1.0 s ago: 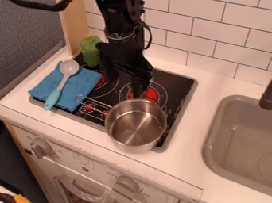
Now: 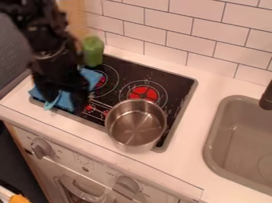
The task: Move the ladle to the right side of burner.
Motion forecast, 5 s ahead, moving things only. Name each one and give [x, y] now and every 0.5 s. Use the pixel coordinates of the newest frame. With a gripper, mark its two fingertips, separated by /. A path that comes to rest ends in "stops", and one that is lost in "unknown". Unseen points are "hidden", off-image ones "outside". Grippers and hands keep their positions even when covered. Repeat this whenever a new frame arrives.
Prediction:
black robot gripper: [49, 102]/[78, 114] [28, 108]/[57, 118] [25, 111]/[52, 120] [25, 114]/[52, 122] [31, 117]/[48, 122] [36, 113]/[45, 116] [40, 89]/[46, 90] [89, 85]/[96, 87] [61, 98]/[81, 102] [24, 109]/[55, 114] [31, 118]/[59, 125]

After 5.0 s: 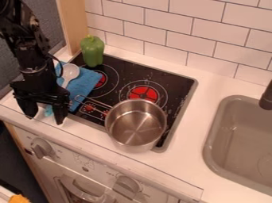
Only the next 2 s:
white ladle with teal handle: [62, 88] [62, 88] [74, 80] [103, 58] [130, 58]
black robot gripper: [31, 118]/[59, 125] [37, 119]/[56, 124] [53, 111]/[67, 114] [84, 88]/[98, 91] [116, 86]/[130, 90]

